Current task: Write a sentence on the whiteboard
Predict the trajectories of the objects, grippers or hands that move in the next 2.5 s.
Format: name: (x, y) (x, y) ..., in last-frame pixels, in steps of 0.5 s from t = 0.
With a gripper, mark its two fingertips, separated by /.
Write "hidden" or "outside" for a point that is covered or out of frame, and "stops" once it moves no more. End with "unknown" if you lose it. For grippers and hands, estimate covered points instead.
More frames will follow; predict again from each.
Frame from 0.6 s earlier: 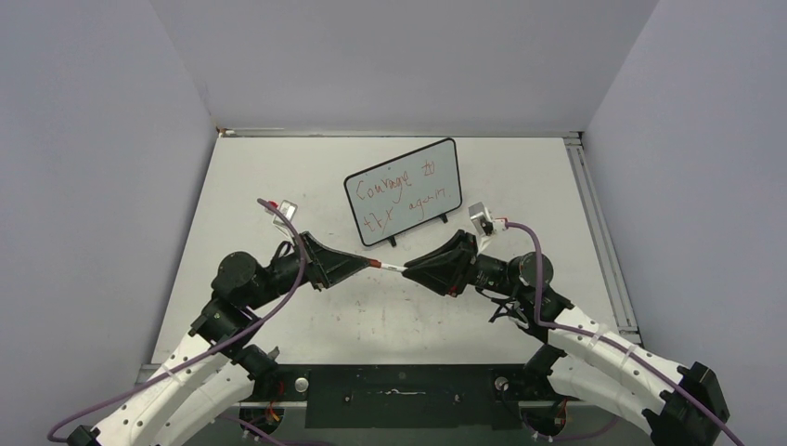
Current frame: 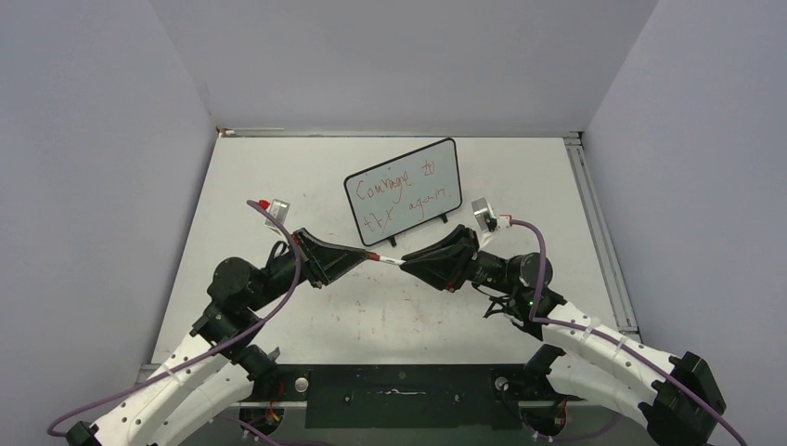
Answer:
white marker with red cap: (390, 260) (392, 259) (406, 250) (472, 260) (484, 263) (494, 266)
robot's left gripper: (369, 253)/(370, 253) (372, 251)/(373, 251) (350, 256)/(370, 262) (307, 235)/(338, 235) (272, 236)/(309, 236) (244, 230)/(284, 223)
robot's right gripper: (401, 264)/(401, 259) (403, 262)/(403, 258) (420, 257)/(423, 254) (470, 256)/(475, 257) (478, 255)/(503, 261) (488, 231)/(524, 238)

